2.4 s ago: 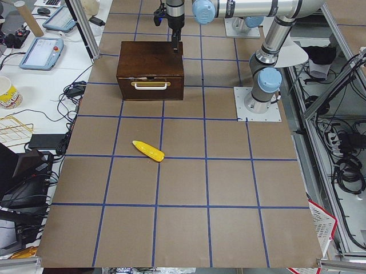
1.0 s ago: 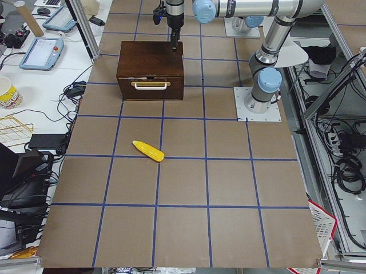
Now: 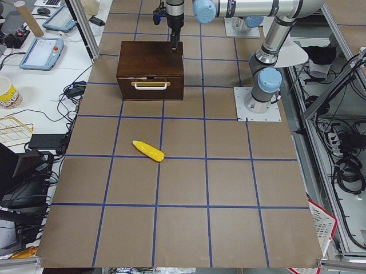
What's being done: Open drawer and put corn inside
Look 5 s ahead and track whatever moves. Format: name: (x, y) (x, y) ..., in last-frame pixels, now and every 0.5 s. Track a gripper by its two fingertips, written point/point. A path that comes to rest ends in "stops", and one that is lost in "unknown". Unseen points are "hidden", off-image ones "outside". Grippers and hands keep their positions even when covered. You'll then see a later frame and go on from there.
robot's left gripper: (175, 53)/(178, 42) (174, 53)/(177, 42) (173, 54)/(175, 43) (169, 61)/(170, 49) (163, 71)/(164, 59) (158, 84)/(161, 70) (154, 97)/(158, 81) (150, 103)/(153, 87) (149, 104)/(151, 88) (149, 104)/(150, 88) (148, 99)/(149, 84)

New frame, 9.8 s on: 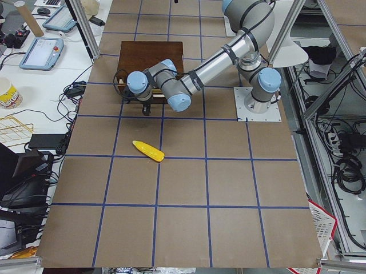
robot's left gripper: (149, 112)/(150, 96) (149, 114)/(150, 98) (147, 115)/(149, 99) (147, 116)/(149, 101) (148, 120)/(149, 104) (147, 122)/(149, 107) (146, 123)/(148, 108) (145, 124)/(148, 109) (145, 125)/(148, 109) (146, 124)/(148, 108) (144, 119)/(147, 103)

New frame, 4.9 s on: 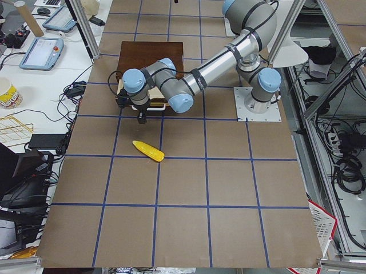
yellow corn cob: (149, 151) (149, 151) (149, 151) (149, 151) (149, 151) (149, 151) (149, 151) (149, 151) (149, 151) (144, 146) (140, 135)
robot's left gripper: (145, 121)/(147, 105) (142, 121)/(146, 105) (143, 138)/(151, 122) (145, 148)/(155, 133) (148, 152)/(158, 139) (149, 157)/(159, 144) (151, 161)/(161, 148) (151, 161)/(161, 149) (153, 159)/(159, 152) (151, 155)/(155, 151) (146, 144)/(149, 139)

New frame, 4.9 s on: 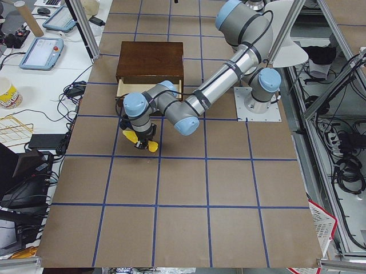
yellow corn cob: (141, 141) (138, 118) (139, 99) (144, 89) (146, 88) (145, 91) stops
robot's left gripper: (148, 148)/(151, 144) (146, 126)/(148, 121) (148, 99)/(149, 94) (155, 88)/(155, 84) (157, 91)/(158, 87) (155, 95)/(155, 91) (154, 95)/(154, 91) (152, 98)/(153, 84) (149, 89)/(150, 74) (151, 72)/(151, 57) (158, 58)/(158, 44)

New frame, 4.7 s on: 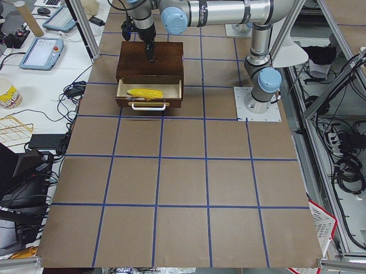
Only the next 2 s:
robot's left gripper: (153, 63)/(153, 49) (162, 56)/(163, 43) (168, 54)/(169, 42) (173, 52)/(174, 41) (173, 52)/(174, 41)

